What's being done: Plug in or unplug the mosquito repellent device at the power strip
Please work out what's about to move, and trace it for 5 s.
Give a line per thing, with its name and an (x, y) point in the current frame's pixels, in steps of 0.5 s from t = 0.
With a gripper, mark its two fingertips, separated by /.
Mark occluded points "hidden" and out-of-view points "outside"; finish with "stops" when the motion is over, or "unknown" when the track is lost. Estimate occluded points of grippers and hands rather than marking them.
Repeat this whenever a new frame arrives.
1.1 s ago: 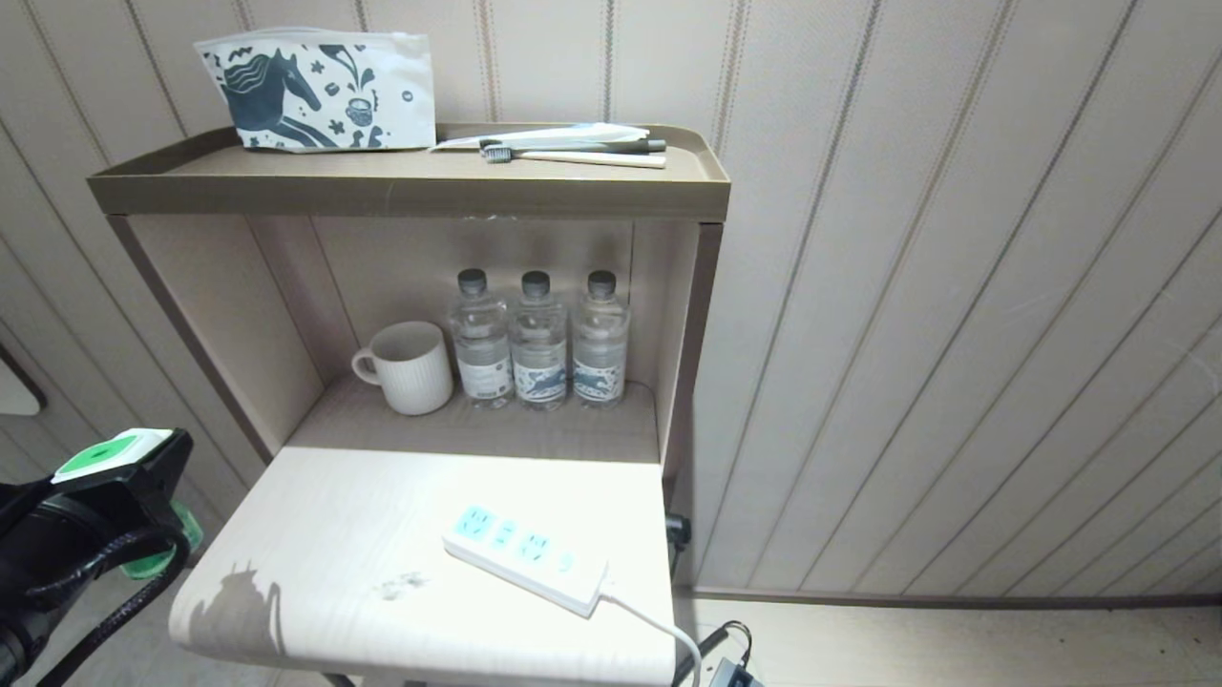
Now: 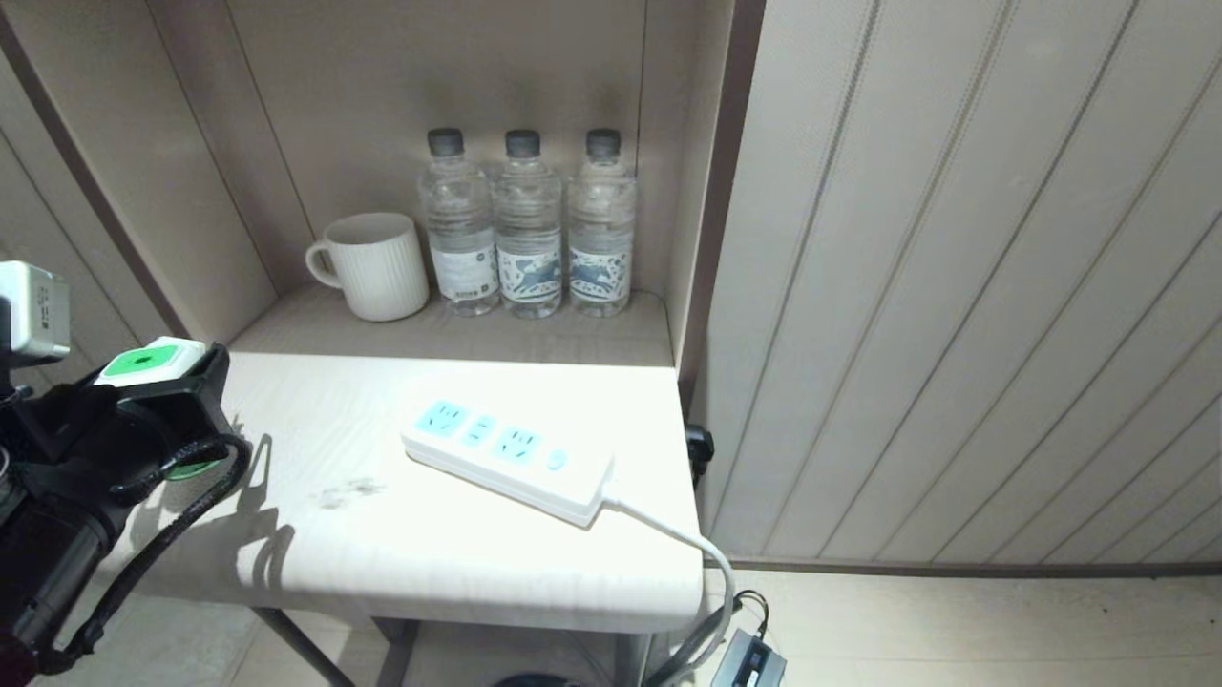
green and white mosquito repellent device: (172, 406) (211, 377) (246, 371) (263, 366) stops
left gripper: (137, 365)/(223, 357) (173, 335)/(256, 331) (212, 333)/(292, 327) (225, 330)/(309, 323) (203, 329)/(319, 319) (162, 308)/(302, 294) (48, 243)/(166, 232) outside outside outside outside

